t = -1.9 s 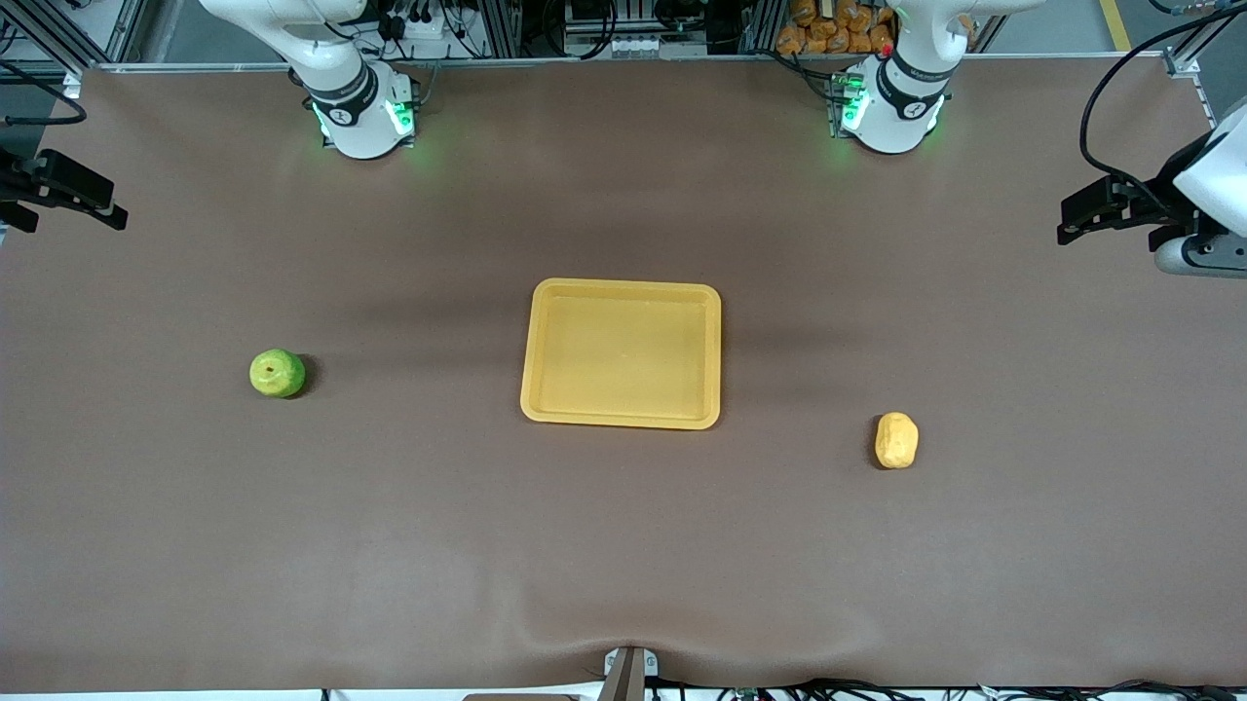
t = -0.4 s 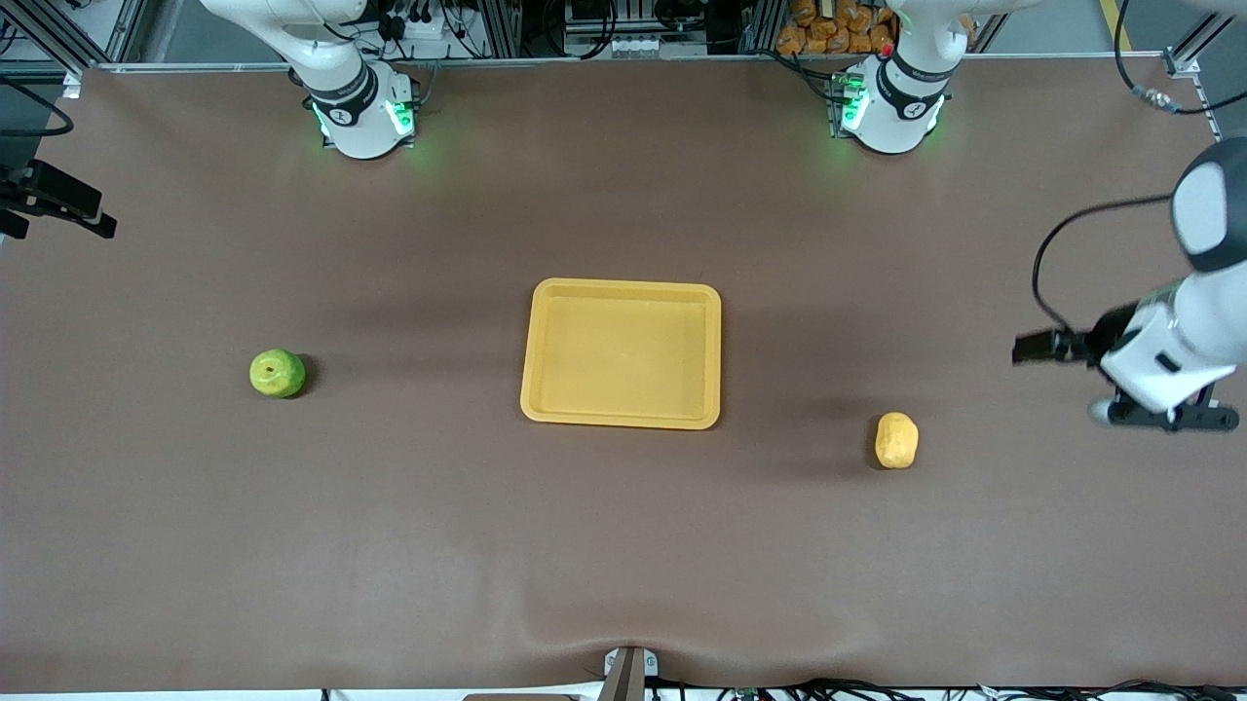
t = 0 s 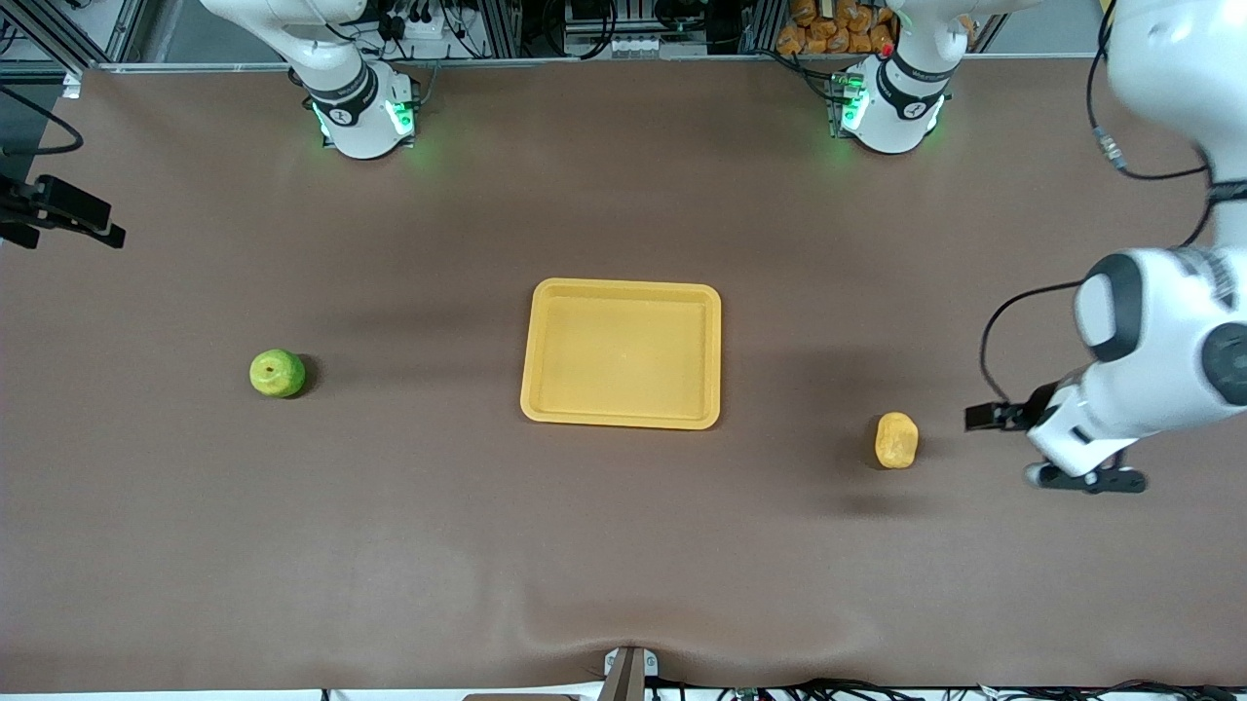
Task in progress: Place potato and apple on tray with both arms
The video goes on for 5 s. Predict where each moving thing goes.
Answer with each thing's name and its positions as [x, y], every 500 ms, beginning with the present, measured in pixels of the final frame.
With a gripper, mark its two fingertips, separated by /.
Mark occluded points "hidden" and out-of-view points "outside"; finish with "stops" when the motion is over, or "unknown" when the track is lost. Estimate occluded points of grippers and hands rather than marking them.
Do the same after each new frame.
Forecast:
yellow potato: [896, 440] [896, 440] [896, 440] [896, 442] [836, 413] [768, 381] hidden hidden hidden hidden [694, 354]
robot's left gripper: [977, 428]/[1040, 431] [911, 446]/[966, 444] [875, 445]/[926, 444] [883, 457]/[916, 457] [856, 434]/[892, 432] [756, 389]/[791, 385] [680, 360]/[715, 356] [674, 362]/[706, 360] [678, 364]/[711, 362] [666, 375]/[720, 369] [788, 422]/[850, 405]
robot's right gripper: [41, 241]/[120, 240] [62, 260]/[138, 259] [83, 283]/[156, 282] [87, 302]/[162, 303] [120, 331]/[190, 331] [152, 361]/[215, 361] [176, 376]/[235, 378] [211, 387]/[264, 389] [233, 382]/[283, 385] [245, 376]/[294, 379] [255, 373]/[302, 376]

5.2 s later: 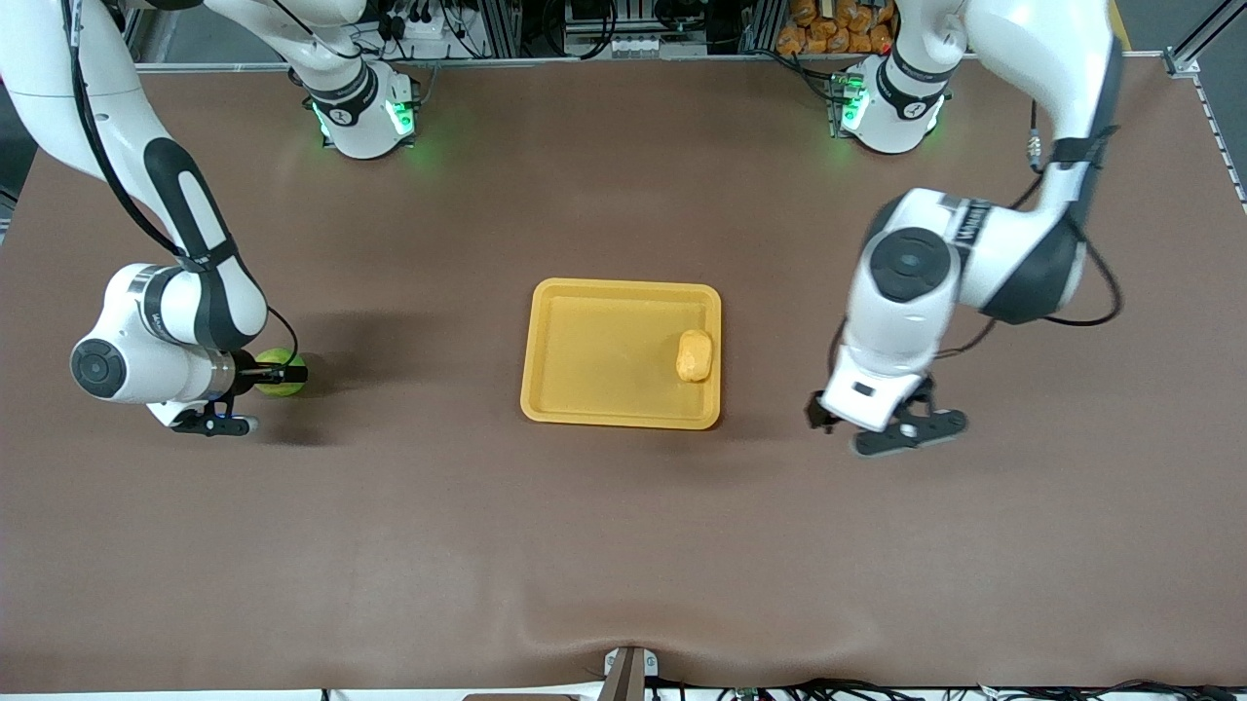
green apple: [277, 372] [275, 375] [300, 376] [354, 376] [414, 376] [474, 376] [530, 369] [549, 362] hidden hidden [557, 356]
robot's left gripper: [833, 429]/[896, 413] [962, 415]/[1035, 403] [1070, 329]/[1148, 327] [1061, 278]/[1144, 279] [1064, 250]/[1149, 258] [1071, 246]/[1158, 253] stops
robot's right gripper: [259, 372]/[302, 374] [251, 373]/[296, 373] [284, 380]/[331, 374] [335, 380]/[385, 380] [382, 375]/[431, 377] [453, 374]/[500, 381] [509, 364]/[554, 374] [535, 356]/[579, 366] [538, 351]/[581, 362] stops

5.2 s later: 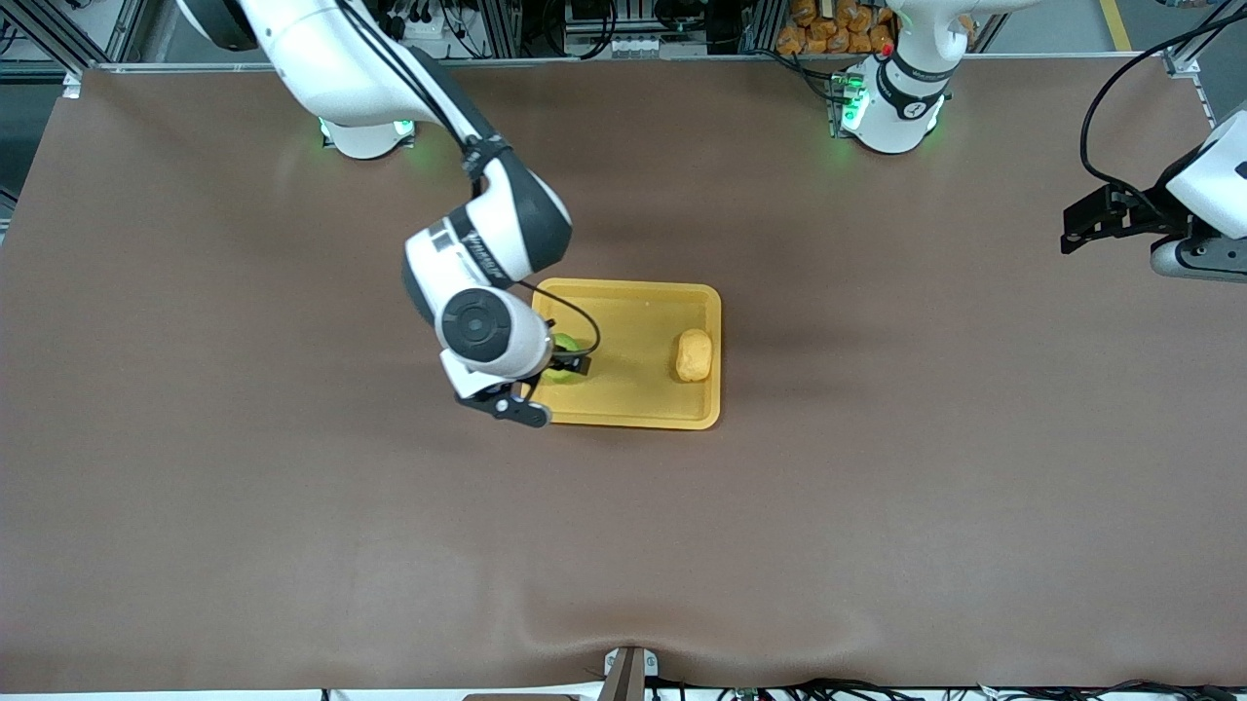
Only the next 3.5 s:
robot's right gripper: [519, 346]/[573, 362] [430, 369]/[487, 395] [293, 369]/[351, 399] [170, 336]/[240, 357] [63, 286]/[142, 299] [51, 236]/[133, 242] [82, 236]/[163, 239] [50, 230]/[137, 226]

